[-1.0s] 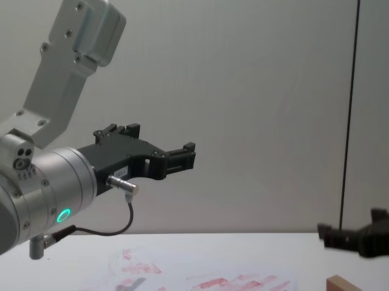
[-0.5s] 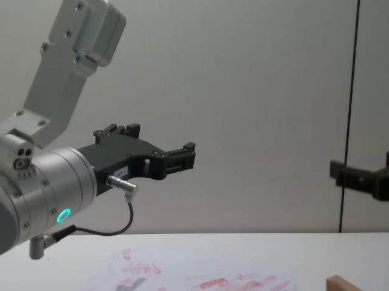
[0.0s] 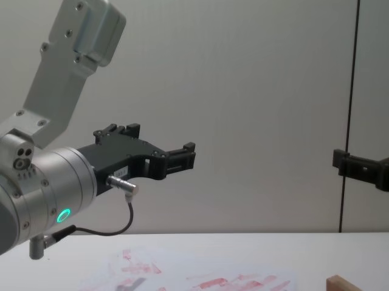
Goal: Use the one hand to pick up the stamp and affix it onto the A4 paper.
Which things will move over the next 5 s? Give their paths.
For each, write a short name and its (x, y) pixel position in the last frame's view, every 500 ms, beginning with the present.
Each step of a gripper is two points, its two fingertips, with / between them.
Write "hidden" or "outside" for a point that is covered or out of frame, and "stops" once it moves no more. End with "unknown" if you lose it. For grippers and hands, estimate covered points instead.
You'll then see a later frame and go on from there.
wooden block stamp: (347, 290) (347, 290) (347, 290) (347, 290) (347, 290) (347, 290) (342, 287) (318, 267) (294, 248) (252, 258) (230, 281)
right gripper: (337, 158)/(388, 150) (342, 181)/(388, 171) (347, 229)/(388, 214) (333, 277)/(380, 259) (327, 290)/(371, 281) (334, 290)/(364, 287) (337, 287)/(354, 287) (312, 269)/(331, 266) (288, 250)/(307, 245) (247, 263)/(265, 256) (228, 283)/(245, 281)

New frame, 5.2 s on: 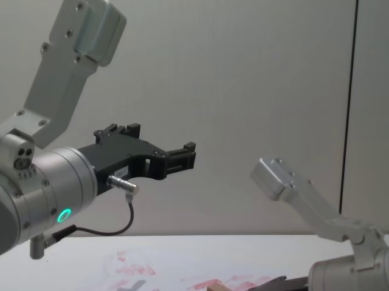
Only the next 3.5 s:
wooden block stamp: (224, 290) (239, 266) (263, 246) (311, 257) (341, 276) (351, 285) (351, 289) (351, 290)
right gripper: (223, 290)/(240, 290) (236, 267)/(254, 264) (258, 249)/(276, 243) (306, 262)/(324, 255) (336, 282)/(354, 274) (344, 290)/(367, 282) (341, 290)/(375, 283) (339, 290)/(380, 284)

